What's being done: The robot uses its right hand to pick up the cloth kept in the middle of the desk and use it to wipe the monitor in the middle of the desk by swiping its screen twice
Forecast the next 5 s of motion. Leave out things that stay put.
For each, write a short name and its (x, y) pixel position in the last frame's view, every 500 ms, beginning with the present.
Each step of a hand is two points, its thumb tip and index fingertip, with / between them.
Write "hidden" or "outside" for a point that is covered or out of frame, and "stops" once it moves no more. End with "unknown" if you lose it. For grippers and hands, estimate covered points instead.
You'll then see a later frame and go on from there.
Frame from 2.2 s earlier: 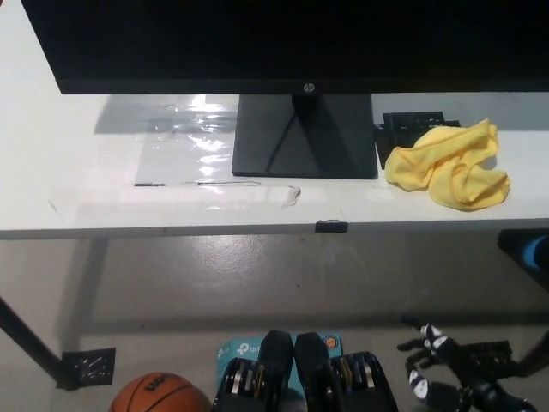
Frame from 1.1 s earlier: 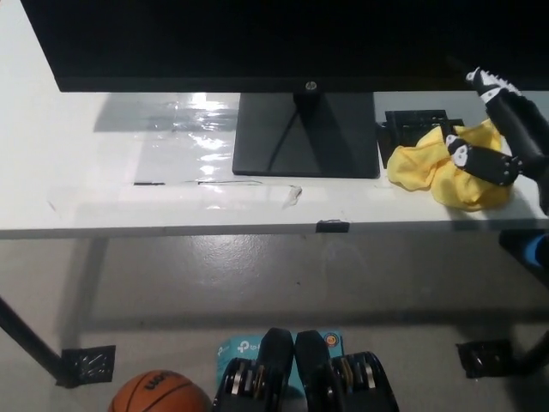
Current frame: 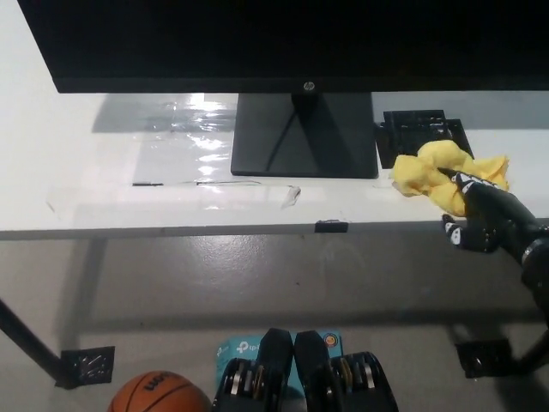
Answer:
yellow cloth: (451, 176) (468, 175) (463, 180) (479, 184) (527, 153) hidden (537, 33) (451, 23) (344, 15) (292, 2) (371, 2)
right hand: (445, 216)/(438, 169) (477, 185)/(474, 164) (474, 185)/(469, 167) (488, 189)/(489, 171) (538, 154)/(547, 137) outside (544, 21)/(547, 4) (447, 26)/(469, 1) (341, 17)/(362, 0) (284, 0)/(304, 0) (363, 0)/(382, 0)

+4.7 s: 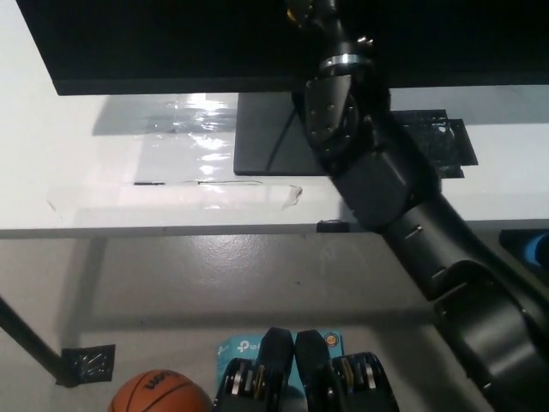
yellow cloth: (302, 2) (417, 2) (508, 10) (496, 7) (381, 2) hidden (350, 7) (416, 88) (464, 151) (425, 146) (413, 170)
right hand: (295, 0)/(314, 0) (408, 0)/(427, 0) (517, 17)/(529, 0) (504, 8)/(520, 0) (375, 1)/(395, 0) (320, 0)/(341, 0) (347, 7)/(362, 0) (430, 101)/(434, 78) (482, 168)/(480, 136) (437, 158)/(435, 125) (405, 184)/(398, 131)

